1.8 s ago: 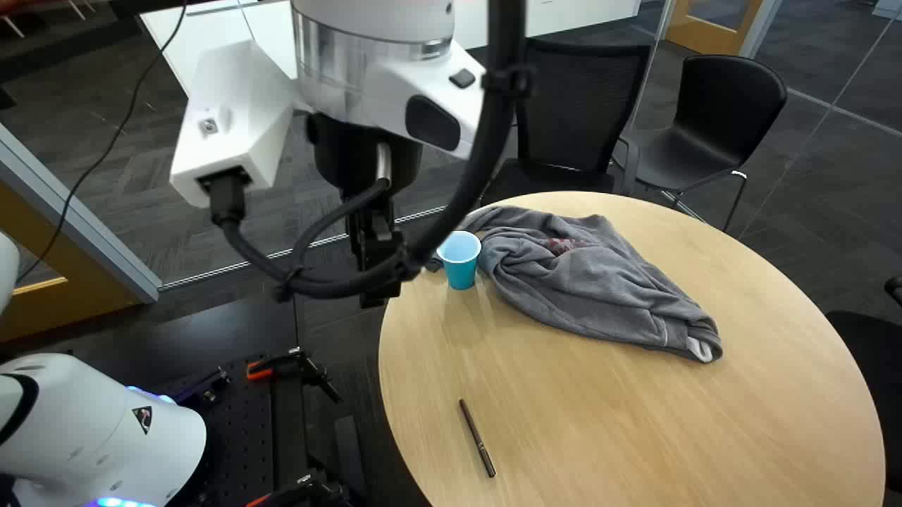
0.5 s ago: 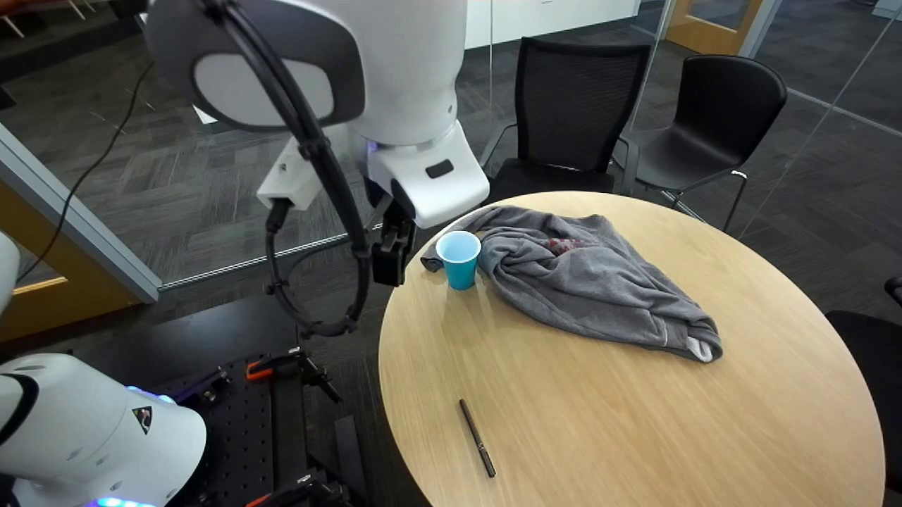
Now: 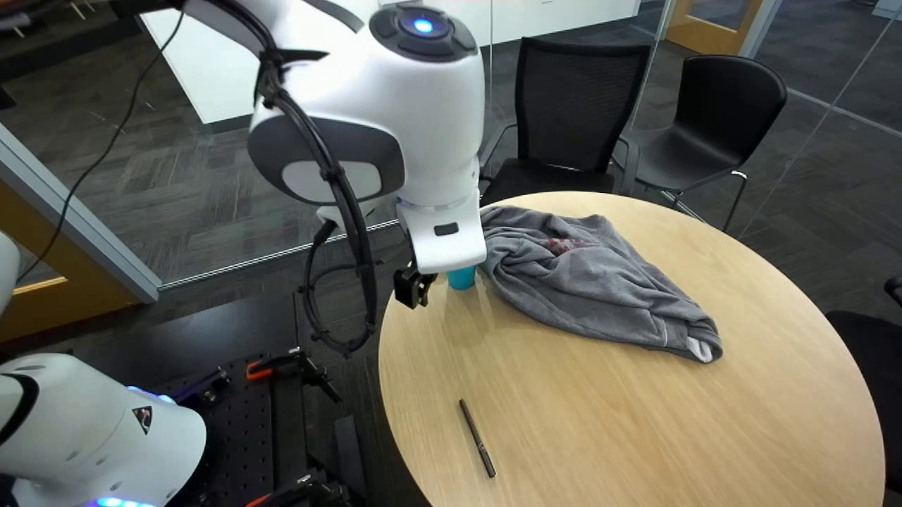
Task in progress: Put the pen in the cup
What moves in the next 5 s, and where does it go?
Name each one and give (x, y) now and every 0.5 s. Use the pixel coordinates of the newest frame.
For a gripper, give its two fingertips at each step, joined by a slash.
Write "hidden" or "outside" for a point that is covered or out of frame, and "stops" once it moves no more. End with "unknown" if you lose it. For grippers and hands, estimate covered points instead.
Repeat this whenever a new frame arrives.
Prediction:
black pen: (478, 438) (478, 438) (478, 438) (478, 438) (478, 438) (478, 438) (478, 438) (478, 438) (483, 438) (488, 440) (504, 438)
gripper: (424, 301)/(456, 255) (435, 334)/(477, 300) (438, 377)/(484, 350) (446, 403)/(491, 380) (449, 406)/(495, 384) (459, 415)/(507, 395) (456, 430)/(503, 413) (466, 441)/(514, 432) (475, 445)/(514, 439) (493, 442)/(504, 440) (490, 450)/(497, 449)

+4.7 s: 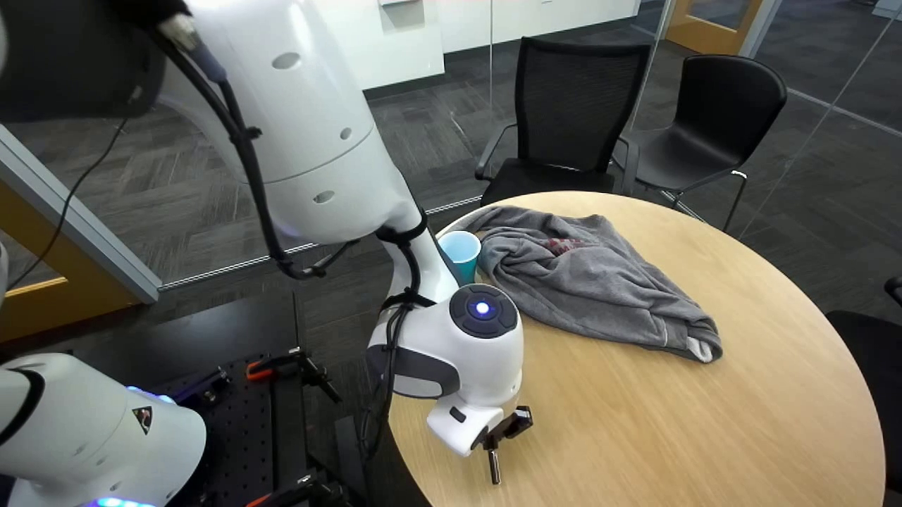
black pen: (489, 442) (518, 434) (547, 427) (563, 405) (579, 383) (589, 369) (584, 375) (584, 383) stops
gripper: (488, 444)/(494, 444) (499, 451)/(506, 449) (545, 426)/(551, 422) (575, 381)/(579, 377) (586, 375)/(589, 371) (591, 373)/(594, 368) (587, 380)/(589, 375) (584, 387)/(592, 370) (572, 397)/(587, 361) (545, 389)/(563, 351) (511, 376)/(534, 336)

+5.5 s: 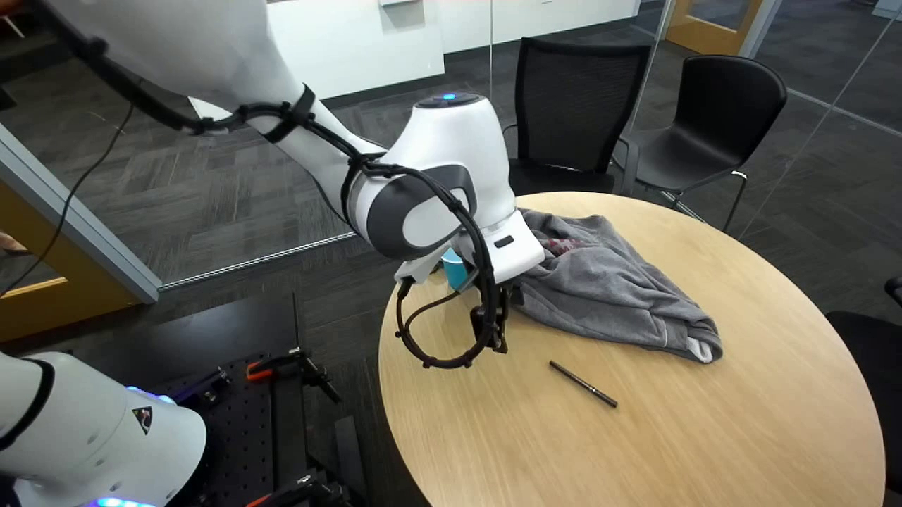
gripper: (503, 348)/(518, 304) (499, 309)/(501, 268) (480, 276)/(473, 242) (477, 274)/(469, 241) (475, 254)/(462, 225) (458, 246)/(443, 218) (464, 259)/(450, 231) (466, 270)/(457, 242) (468, 271)/(465, 254) (471, 261)/(471, 259) (473, 257)/(473, 255)

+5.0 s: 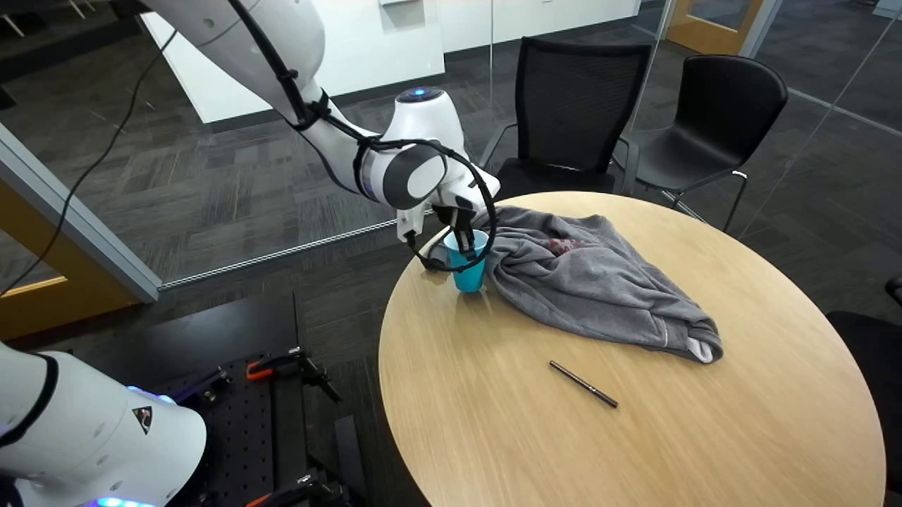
blue plastic cup: (468, 261) (465, 287) (469, 306) (485, 329) (501, 353) (514, 382) (530, 413) (547, 432) (556, 434) (559, 425) (557, 424)
gripper: (473, 257)/(473, 255) (468, 287)/(468, 285) (470, 306)/(470, 304) (485, 329)/(487, 327) (490, 353)/(492, 352) (492, 385)/(495, 384) (501, 412)/(504, 411) (519, 439)/(522, 440) (528, 433)/(531, 433) (530, 426)/(533, 425) (521, 425)/(537, 425)

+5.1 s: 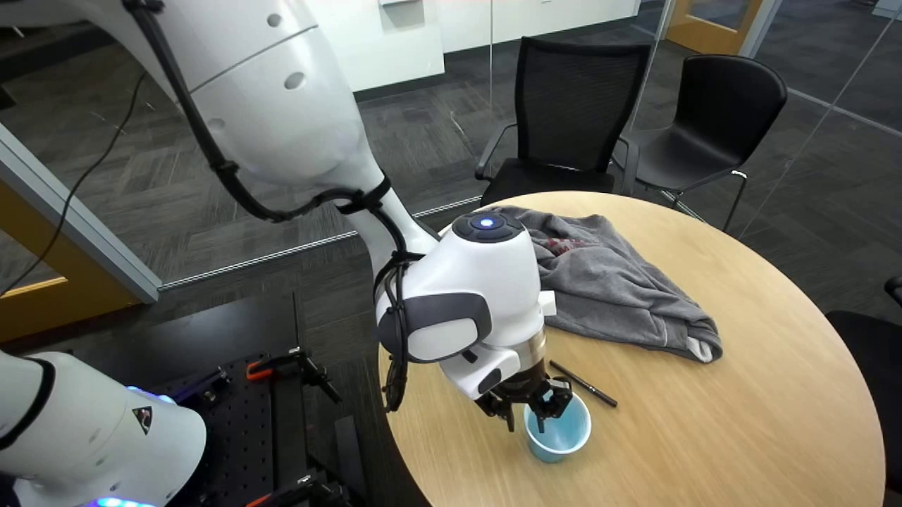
gripper: (516, 426)/(541, 426) (496, 415)/(554, 410) (495, 370)/(552, 348) (492, 335)/(540, 299) (482, 320)/(523, 283) (494, 312)/(514, 274) (514, 318)/(529, 280) (532, 324)/(547, 288) (541, 341)/(557, 306) (546, 357)/(564, 324) (547, 360)/(565, 327)

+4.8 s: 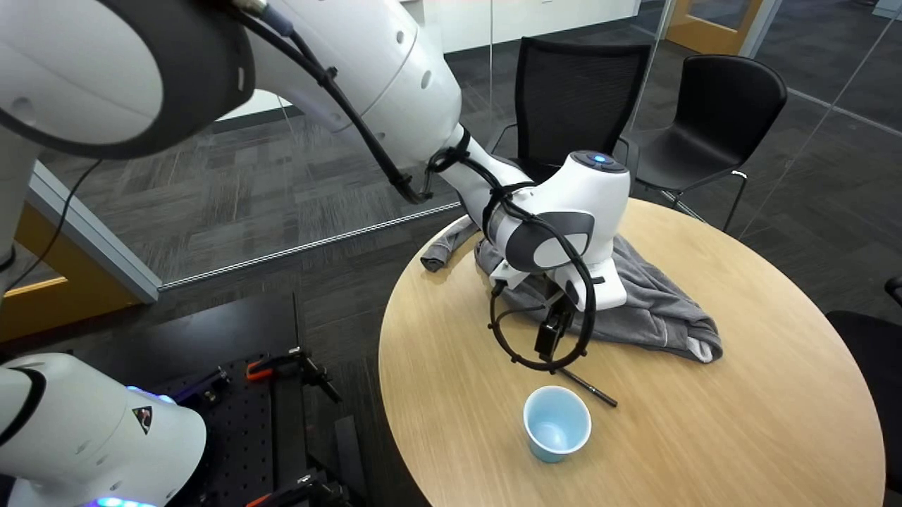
black pen: (584, 384) (584, 384) (584, 384) (584, 384) (584, 384) (584, 384) (584, 384) (584, 384) (589, 380) (593, 372) (594, 362)
gripper: (548, 358)/(565, 325) (547, 365)/(569, 335) (558, 372)/(585, 345) (568, 389)/(599, 363) (569, 392)/(599, 367) (568, 394)/(598, 368) (573, 390)/(604, 366) (576, 392)/(603, 372) (590, 383)/(598, 377) (592, 379)/(596, 376) (594, 366)/(598, 362)

